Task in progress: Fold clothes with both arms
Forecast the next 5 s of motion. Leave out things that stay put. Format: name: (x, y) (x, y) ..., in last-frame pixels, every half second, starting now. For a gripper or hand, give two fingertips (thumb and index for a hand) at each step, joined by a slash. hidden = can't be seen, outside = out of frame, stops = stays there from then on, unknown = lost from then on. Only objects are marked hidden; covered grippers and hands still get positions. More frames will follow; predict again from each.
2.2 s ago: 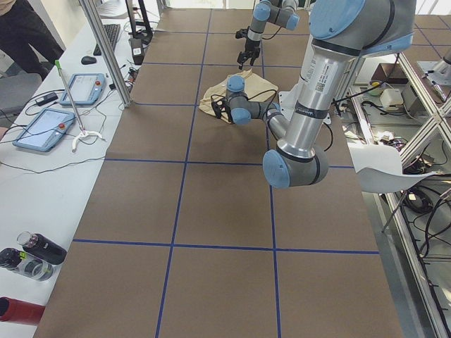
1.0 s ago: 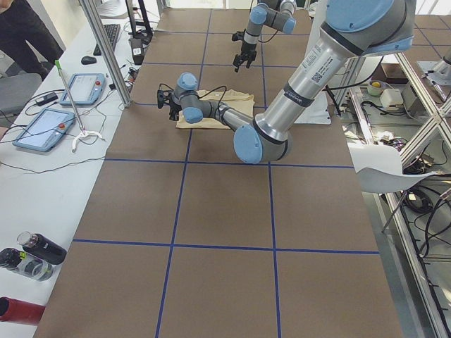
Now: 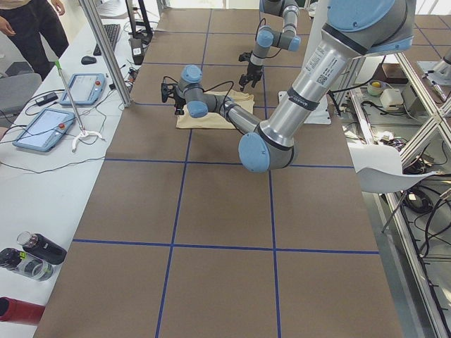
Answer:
hand on the left: (13, 29)/(15, 35) (28, 29)/(30, 35) (43, 30)/(45, 35) (58, 30)/(60, 36) (64, 26)/(66, 32) (70, 22)/(71, 28) (75, 20)/(76, 25) (75, 23)/(76, 29) (76, 21)/(77, 26) (77, 16)/(79, 22) (76, 15)/(78, 21)
hand on the right: (56, 10)/(59, 15) (62, 11)/(65, 17) (67, 13)/(70, 18) (72, 14)/(75, 19) (74, 16)/(77, 21) (75, 17)/(78, 23) (76, 17)/(79, 23) (74, 11)/(77, 16) stops
robot's left gripper: (176, 114)/(176, 107) (177, 115)/(176, 108) (177, 115)/(176, 108) (177, 114)/(176, 108) (178, 115)/(178, 108) (206, 119)/(204, 112) (241, 125)/(237, 119) (259, 127)/(255, 122) stops
robot's right gripper: (242, 91)/(252, 88) (240, 93)/(251, 91) (240, 97)/(250, 95) (241, 97)/(248, 96) (246, 96)/(246, 96) (247, 92)/(248, 92) stops

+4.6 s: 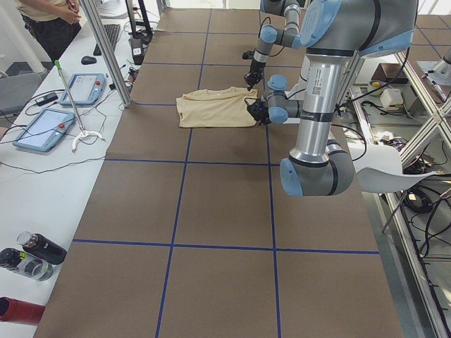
robot's left gripper: (259, 125)/(255, 119) (259, 125)/(254, 120) (257, 125)/(254, 121) (255, 122)/(255, 122) (258, 115)/(258, 115) (256, 104)/(256, 104) (227, 104)/(227, 104) (213, 110)/(213, 110) (197, 117)/(197, 116) (179, 125)/(176, 117) (173, 125)/(171, 117)
robot's right gripper: (249, 91)/(249, 91) (249, 91)/(249, 91) (249, 91)/(249, 91) (249, 91)/(249, 91) (252, 86)/(253, 86) (253, 75)/(254, 75) (230, 74)/(230, 74) (213, 82)/(213, 82) (201, 88)/(202, 88) (183, 86)/(191, 83) (179, 75)/(189, 71)

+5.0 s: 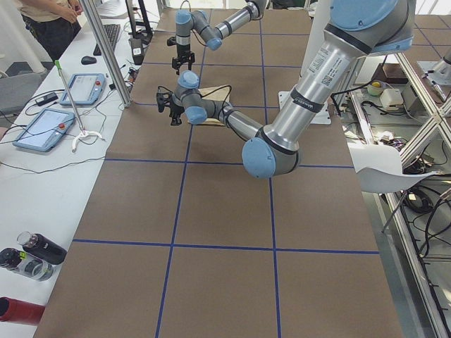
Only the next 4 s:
hand on the left: (75, 13)/(75, 20) (76, 12)/(77, 19) (76, 11)/(76, 18) (75, 12)/(76, 19) (75, 12)/(77, 19) (75, 13)/(77, 20) (73, 24)/(75, 31) (71, 40)/(73, 47) (68, 52)/(71, 59)
hand on the right: (76, 11)/(80, 15) (77, 11)/(80, 16) (77, 10)/(81, 16) (76, 10)/(81, 15) (76, 9)/(80, 15) (76, 9)/(79, 14) (75, 12)/(79, 18) (74, 17)/(79, 22) (74, 20)/(79, 26)
robot's left gripper: (172, 125)/(171, 117) (167, 145)/(170, 136) (161, 194)/(168, 184) (158, 230)/(172, 212) (161, 219)/(175, 196) stops
robot's right gripper: (179, 75)/(189, 71) (185, 54)/(192, 49) (203, 24)/(205, 18) (215, 15)/(216, 10) (216, 16)/(217, 10) (215, 16)/(216, 11) (215, 12)/(216, 6) (217, 9)/(218, 3) (218, 9)/(219, 3)

